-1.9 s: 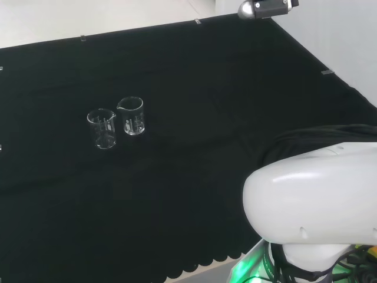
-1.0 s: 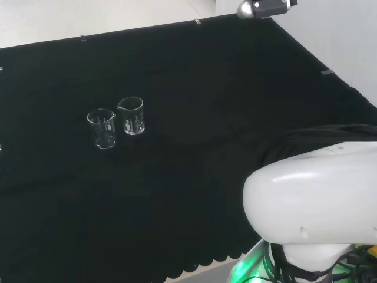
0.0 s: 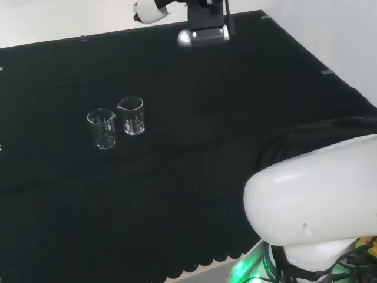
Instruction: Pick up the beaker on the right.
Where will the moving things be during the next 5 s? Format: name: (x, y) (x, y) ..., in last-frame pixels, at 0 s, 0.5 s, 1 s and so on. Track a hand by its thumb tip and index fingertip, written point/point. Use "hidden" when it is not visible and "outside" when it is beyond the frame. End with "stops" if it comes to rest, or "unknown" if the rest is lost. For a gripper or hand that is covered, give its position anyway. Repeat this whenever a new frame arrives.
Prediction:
white and black robot hand: (135, 7)/(152, 0) (148, 22)/(163, 0) (161, 39)/(173, 9) (164, 51)/(174, 20) (164, 62)/(172, 31) (160, 61)/(166, 28) (158, 81)/(161, 52) (159, 86)/(159, 58) (157, 93)/(155, 64) (157, 97)/(152, 70) (155, 104)/(148, 77)

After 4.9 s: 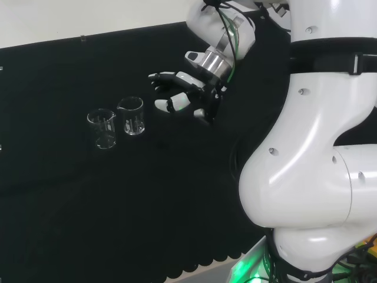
white and black robot hand: (156, 103)/(149, 77) (151, 106)/(143, 79) (146, 109)/(137, 83) (148, 109)/(139, 82) (151, 109)/(141, 82) (153, 109)/(143, 82) (152, 111)/(144, 85) (150, 114)/(141, 88) (147, 115)/(138, 89) (143, 116)/(133, 90) (138, 116)/(129, 91)

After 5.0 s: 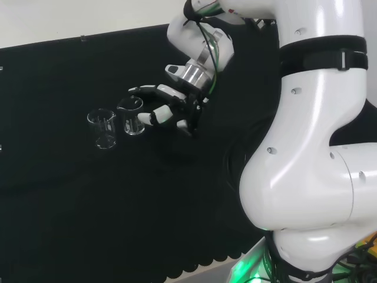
clear glass beaker: (133, 116) (133, 116) (133, 116) (133, 116) (130, 117) (130, 117) (128, 118) (127, 120) (129, 119) (133, 113) (137, 109)
white and black robot hand: (138, 116)/(129, 91) (135, 116)/(125, 91) (133, 117)/(124, 91) (131, 118)/(122, 93) (125, 120)/(116, 96) (126, 120)/(119, 96) (124, 121)/(117, 97) (119, 124)/(115, 104) (119, 125)/(120, 108) (122, 119)/(124, 102) (125, 116)/(127, 98)

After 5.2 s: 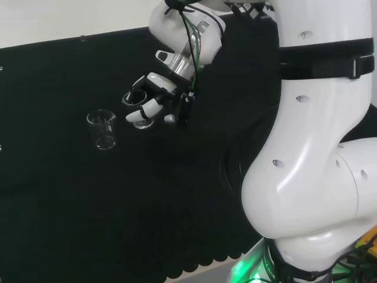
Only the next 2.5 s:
clear glass beaker: (138, 109) (147, 104) (148, 102) (144, 104) (143, 100) (145, 95)
white and black robot hand: (127, 118)/(127, 99) (136, 114)/(135, 94) (136, 113)/(135, 93) (133, 116)/(131, 96) (133, 112)/(130, 91) (134, 108)/(131, 87)

